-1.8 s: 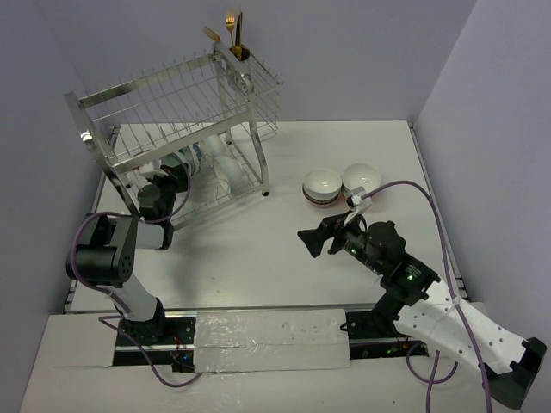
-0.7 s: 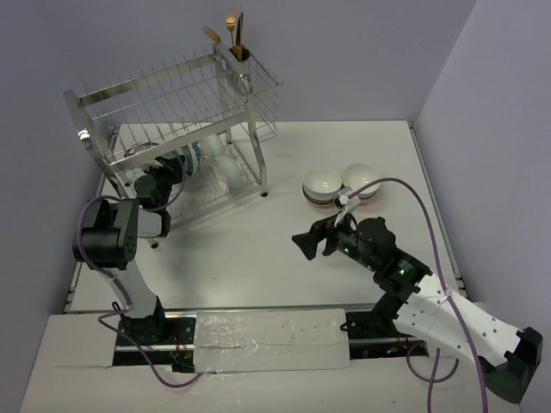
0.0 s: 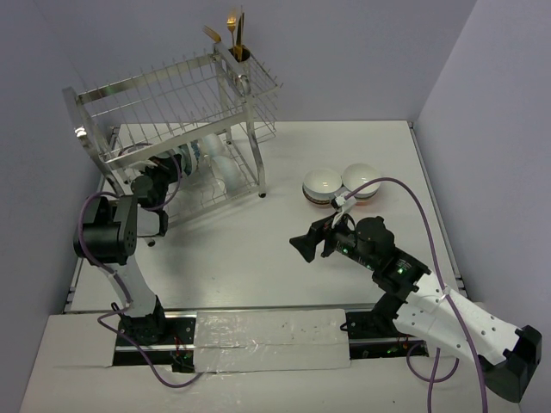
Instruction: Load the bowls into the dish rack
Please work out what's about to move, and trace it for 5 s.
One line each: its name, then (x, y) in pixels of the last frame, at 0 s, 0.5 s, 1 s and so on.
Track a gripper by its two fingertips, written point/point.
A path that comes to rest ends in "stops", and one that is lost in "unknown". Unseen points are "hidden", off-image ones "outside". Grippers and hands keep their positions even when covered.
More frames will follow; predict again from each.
robot's left gripper: (178, 154)/(178, 154) (179, 154)/(179, 154) (185, 155)/(185, 155) (185, 155)/(185, 155) (179, 156)/(179, 156) (175, 156)/(176, 156) (176, 152)/(176, 151) (175, 152)/(175, 152) (172, 149)/(173, 149) stops
robot's right gripper: (290, 239)/(311, 224) (289, 240)/(309, 225) (288, 244)/(306, 227) (288, 246)/(305, 229) (287, 247)/(304, 230) (287, 248)/(303, 231) (286, 250)/(302, 232) (285, 252)/(300, 234) stops

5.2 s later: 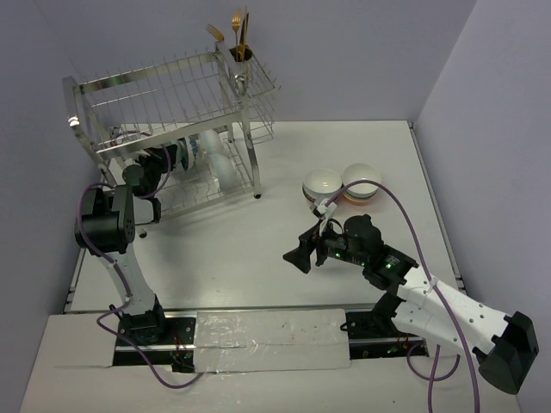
pale green bowl: (169, 155) (168, 155) (167, 155) (165, 157) (164, 157) (164, 158) (163, 163) stops
robot's left gripper: (174, 144)/(174, 144) (173, 144)/(173, 144) (170, 145)/(170, 145) (165, 155)/(169, 151) (161, 169)/(168, 159) (156, 174)/(168, 159) (153, 171)/(167, 155) (159, 164)/(176, 149) (167, 167)/(189, 152) (181, 183)/(202, 167) (192, 198)/(213, 183)
robot's right gripper: (283, 255)/(298, 238) (283, 256)/(297, 238) (283, 256)/(297, 238) (283, 256)/(297, 238) (283, 256)/(296, 238) (282, 256)/(296, 238) (284, 250)/(300, 232) (287, 244)/(304, 228) (296, 235)/(318, 223) (320, 212)/(348, 213) (336, 207)/(365, 213)

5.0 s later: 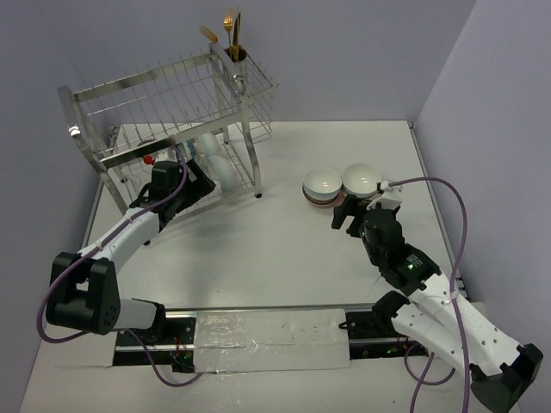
white bowl: (362, 180) (362, 180) (362, 180) (361, 180) (361, 179) (368, 170) (308, 200) (271, 236) (265, 247) stops
robot's left gripper: (192, 198)/(213, 183) (197, 208)/(219, 194) (200, 222)/(222, 210) (198, 225)/(223, 219) (191, 208)/(217, 213) (186, 198)/(213, 205) (219, 199)/(243, 215) (245, 225)/(264, 248) (258, 246)/(275, 271) (257, 250)/(270, 274) (266, 253)/(272, 273)
robot's right gripper: (336, 207)/(365, 213) (348, 201)/(376, 212) (360, 191)/(383, 205) (367, 185)/(382, 197) (375, 186)/(380, 190) (386, 185)/(386, 185) (323, 186)/(323, 186) (280, 233)/(280, 233) (276, 237)/(279, 235) (278, 222)/(304, 211) (322, 214)/(351, 216)

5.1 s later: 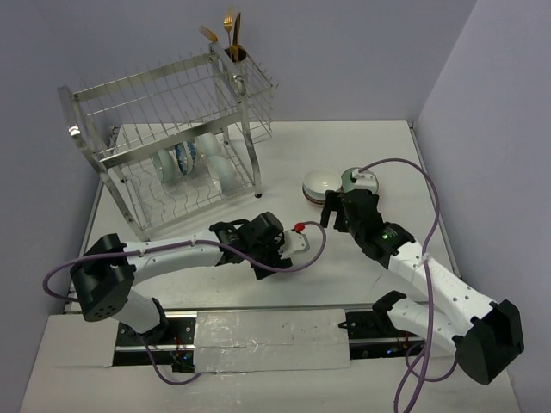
white bowl: (265, 247) (264, 246) (242, 233) (215, 207) (202, 197) (192, 189) (192, 186) (196, 180) (197, 179) stops
robot's left gripper: (268, 253)/(273, 272) (270, 265)/(271, 270) (257, 247)/(257, 247) (222, 208)/(222, 208) (203, 183)/(203, 183) (202, 187)/(202, 187) (203, 181)/(204, 181) (205, 175)/(205, 175) (207, 173)/(207, 173) (211, 173)/(211, 173) (212, 173)/(212, 173)
robot's right gripper: (323, 212)/(353, 215) (325, 213)/(354, 216) (323, 213)/(351, 216) (319, 214)/(347, 215) (317, 216)/(344, 217) (316, 216)/(344, 216) (315, 213)/(342, 212) (313, 213)/(339, 211) (312, 214)/(337, 211) stops

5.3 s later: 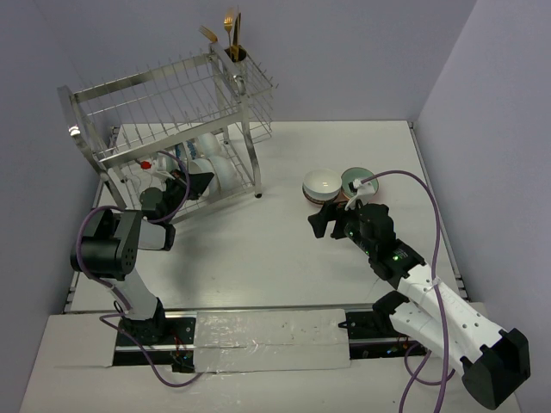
robot's left gripper: (212, 173)/(212, 173) (213, 171)/(213, 171) (210, 175)/(210, 175) (206, 184)/(208, 182) (200, 191)/(207, 182) (185, 183)/(197, 176) (172, 190)/(188, 177) (180, 214)/(202, 202) (177, 210)/(204, 209) (172, 209)/(200, 208) (170, 209)/(198, 208)
robot's right gripper: (310, 216)/(335, 212) (310, 217)/(334, 212) (310, 217)/(335, 213) (310, 217)/(335, 212) (310, 216)/(335, 212) (311, 216)/(336, 212) (317, 213)/(343, 212) (344, 194)/(369, 204) (375, 191)/(388, 204) (373, 185)/(382, 193) (375, 191)/(377, 192)

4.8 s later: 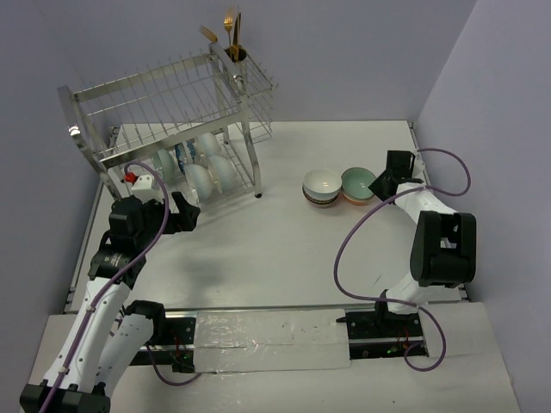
green bowl with brown rim: (360, 185) (362, 182) (367, 165) (273, 212) (259, 230) (251, 244) stops
robot's left gripper: (170, 209)/(198, 208) (171, 209)/(199, 208) (178, 209)/(204, 209) (197, 214)/(223, 218) (220, 228)/(245, 238) (245, 247)/(262, 261) (253, 245)/(267, 257) (261, 249)/(270, 257) (262, 250)/(269, 255) (263, 254)/(268, 258) (263, 253)/(265, 254)
robot's right gripper: (374, 189)/(379, 194) (378, 190)/(378, 190) (385, 176)/(385, 176) (293, 200)/(293, 200) (267, 235)/(267, 235) (264, 233)/(265, 233) (264, 224)/(285, 215) (327, 202)/(355, 210) (339, 203)/(366, 213) stops

